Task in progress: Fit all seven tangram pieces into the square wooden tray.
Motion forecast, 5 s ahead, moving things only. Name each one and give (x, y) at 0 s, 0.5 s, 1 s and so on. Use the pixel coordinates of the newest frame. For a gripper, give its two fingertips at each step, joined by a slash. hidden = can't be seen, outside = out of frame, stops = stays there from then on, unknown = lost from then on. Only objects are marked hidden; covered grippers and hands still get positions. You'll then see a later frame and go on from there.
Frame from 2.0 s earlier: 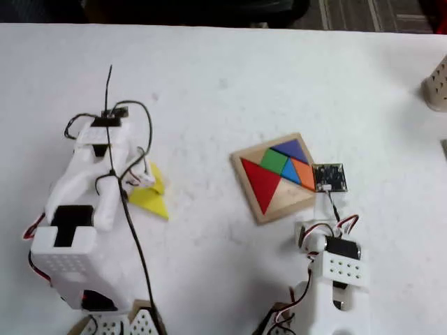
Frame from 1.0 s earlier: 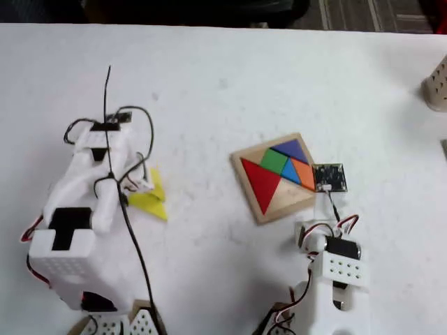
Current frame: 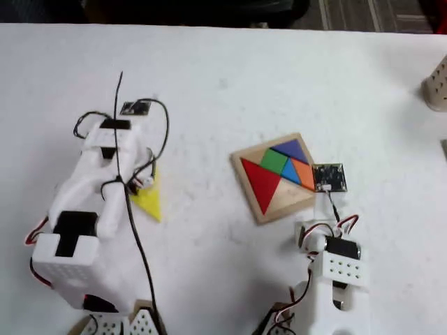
large yellow triangle piece: (147, 193) (147, 193) (145, 192) (143, 189) (143, 189) (145, 190) (148, 196) (152, 208) (159, 214) stops
left gripper: (151, 195)/(134, 190) (157, 202)/(131, 193) (160, 207)/(128, 195) (158, 201)/(127, 190) (165, 189)/(126, 183) (163, 192)/(127, 183) (161, 202)/(130, 190) (160, 213)/(132, 201) (164, 220)/(137, 208) (170, 219)/(142, 207) (174, 214)/(145, 203)

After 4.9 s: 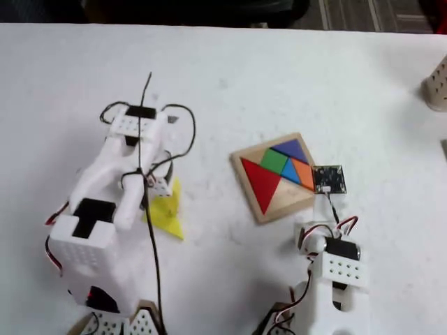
large yellow triangle piece: (163, 214) (158, 214) (156, 218) (155, 223) (154, 230) (152, 241) (148, 245) (132, 247) hidden hidden hidden
left gripper: (173, 215)/(145, 204) (180, 211)/(142, 202) (175, 221)/(138, 208) (168, 233)/(135, 216) (171, 244)/(135, 225) (166, 239)/(138, 224) (162, 237)/(137, 223) (140, 233)/(117, 218) (135, 243)/(113, 228) (137, 257)/(115, 241) (143, 255)/(117, 239)

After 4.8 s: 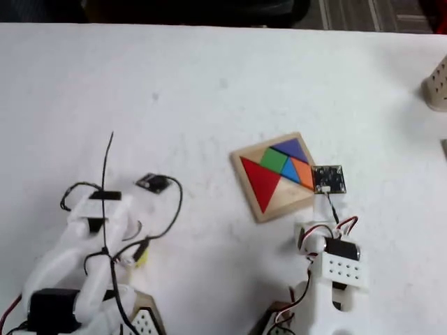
large yellow triangle piece: hidden hidden (141, 202) (141, 203) (141, 203) (141, 204) (143, 208) (154, 209) (201, 199) (242, 191) (259, 193)
left gripper: (138, 266)/(115, 249) (149, 238)/(120, 224) (158, 215)/(124, 205) (158, 212)/(125, 206) (158, 210)/(126, 207) (157, 207)/(128, 207) (154, 205)/(135, 205) (160, 203)/(149, 201) (208, 198)/(198, 193) (249, 195)/(240, 186) (266, 196)/(257, 186)
right gripper: (307, 225)/(321, 226) (307, 225)/(321, 226) (307, 225)/(321, 226) (307, 225)/(321, 226) (307, 225)/(321, 226) (307, 225)/(321, 226) (307, 225)/(321, 226) (313, 227)/(327, 229) (347, 236)/(359, 242) (373, 243)/(384, 252) (372, 245)/(383, 254)

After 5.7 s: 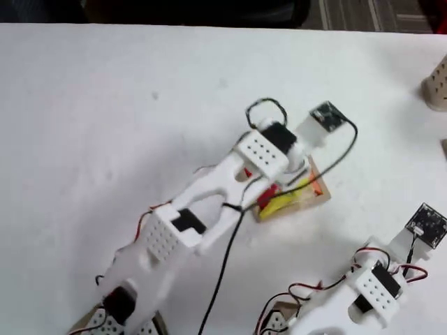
large yellow triangle piece: (283, 196) (279, 190) (277, 187) (277, 187) (277, 187) (277, 187) (281, 190) (285, 193) stops
left gripper: (291, 198)/(281, 186) (264, 158)/(247, 151) (213, 132)/(191, 129) (130, 156)/(106, 156) (98, 212)/(74, 212) (97, 226)/(74, 226) (97, 223)/(74, 223) (97, 222)/(74, 222) (97, 222)/(74, 222) (97, 222)/(74, 222) (100, 222)/(77, 219)
right gripper: (370, 248)/(381, 257) (368, 246)/(378, 255) (365, 244)/(377, 253) (359, 237)/(371, 245) (332, 214)/(346, 217) (286, 194)/(301, 192) (269, 188)/(283, 185) (278, 194)/(292, 192) (289, 204)/(303, 203) (293, 203)/(307, 202) (293, 202)/(310, 204)

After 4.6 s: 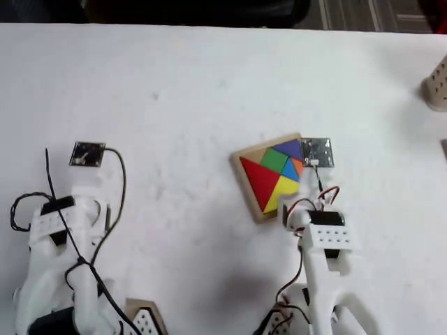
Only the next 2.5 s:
left gripper: (97, 222)/(74, 222) (101, 222)/(77, 218) (107, 225)/(87, 220) (110, 229)/(92, 224) stops
right gripper: (293, 202)/(307, 201) (293, 202)/(310, 204) (296, 220)/(314, 222) (302, 233)/(319, 234) (307, 234)/(323, 237) (307, 234)/(323, 237)

